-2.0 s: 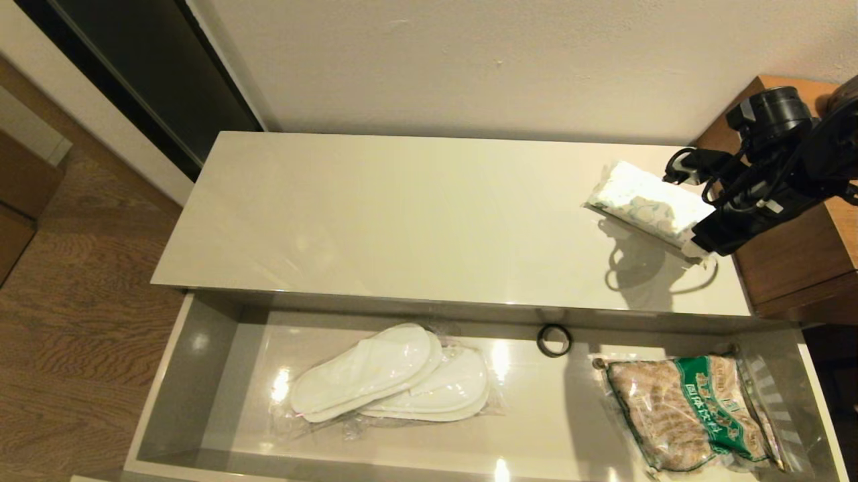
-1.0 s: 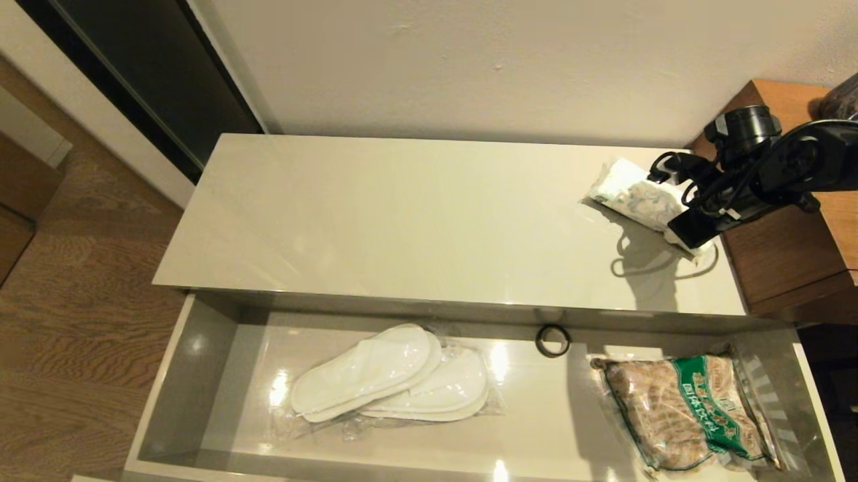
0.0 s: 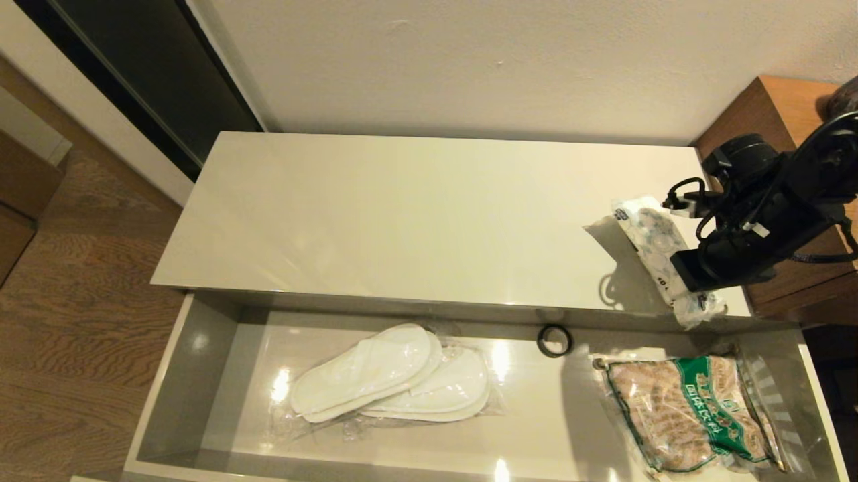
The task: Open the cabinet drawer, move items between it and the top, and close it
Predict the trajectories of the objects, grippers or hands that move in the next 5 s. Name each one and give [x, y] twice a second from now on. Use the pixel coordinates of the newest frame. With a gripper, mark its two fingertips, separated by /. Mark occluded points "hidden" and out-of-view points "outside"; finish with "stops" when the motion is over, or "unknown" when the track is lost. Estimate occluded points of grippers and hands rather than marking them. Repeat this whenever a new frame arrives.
white tissue pack: [668, 261] [716, 329] [754, 415] [747, 447] [701, 417] [686, 395] [678, 387] [674, 391] stops
right gripper: [670, 278]/[680, 272] [722, 340]/[731, 334] [779, 444]/[789, 438] [767, 476]/[776, 475] [701, 445]/[711, 440] [682, 419]/[695, 417] [684, 410]/[707, 410] [705, 415]/[742, 417] [808, 440]/[850, 449] outside outside

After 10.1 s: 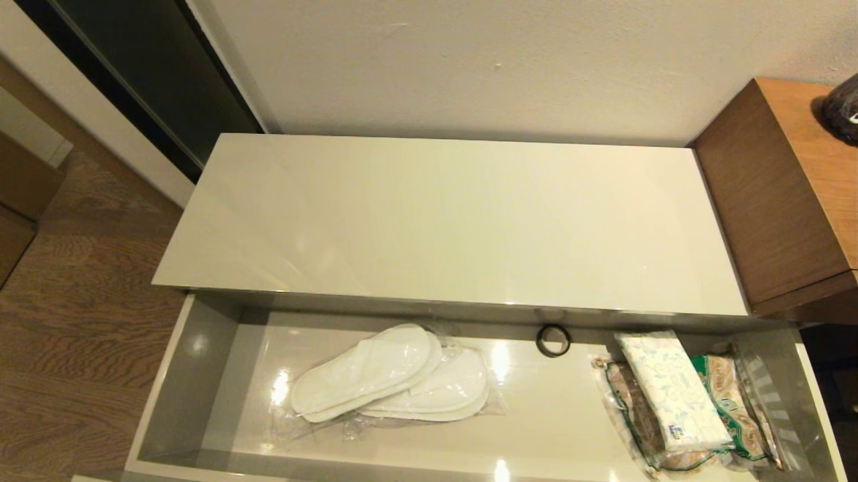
right gripper: outside outside outside [776, 446]/[782, 447] [752, 444]/[759, 446] [732, 426]/[738, 427] [705, 411]/[712, 412] [676, 421]/[684, 422] [664, 413]/[688, 416] [664, 409]/[702, 414] [660, 402]/[707, 410]

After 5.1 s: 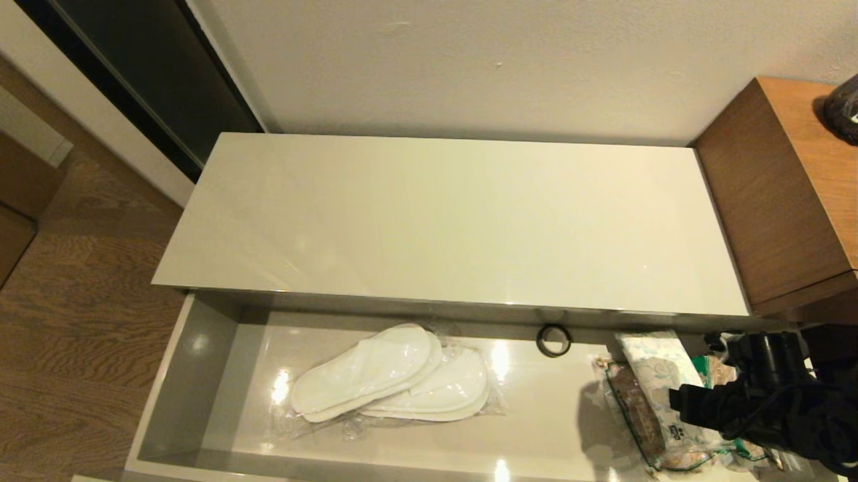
white tissue pack: [673, 392] [673, 392] [674, 393] [676, 394] [683, 392] [684, 391] [690, 390] [695, 390] [708, 391] [732, 392] [747, 330]
right gripper: [660, 400]/[708, 408] [653, 392]/[703, 401] [647, 394]/[700, 402] [642, 396]/[697, 403] [645, 394]/[697, 401] [649, 393]/[694, 399] [662, 395]/[689, 398] [670, 397]/[688, 400] [685, 396]/[700, 398] [709, 394]/[722, 394] [726, 330]/[739, 331]

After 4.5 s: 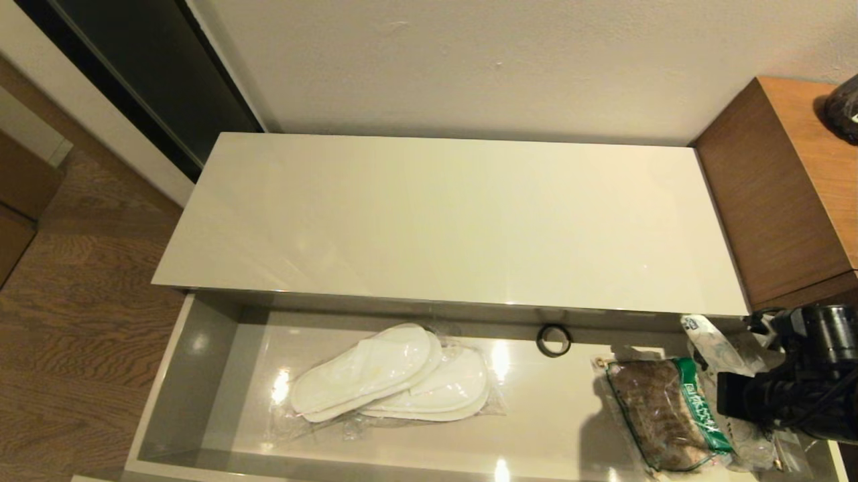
white tissue pack: [733, 392] [748, 325] [763, 258] [631, 191] [577, 215] [539, 237] stops
right gripper: [711, 394]/[724, 394] [727, 325]/[740, 326] [744, 257]/[757, 259] [613, 197]/[626, 196] [560, 221]/[577, 218] [521, 240]/[546, 235] [534, 229]/[573, 224] [567, 222]/[606, 218] outside outside outside

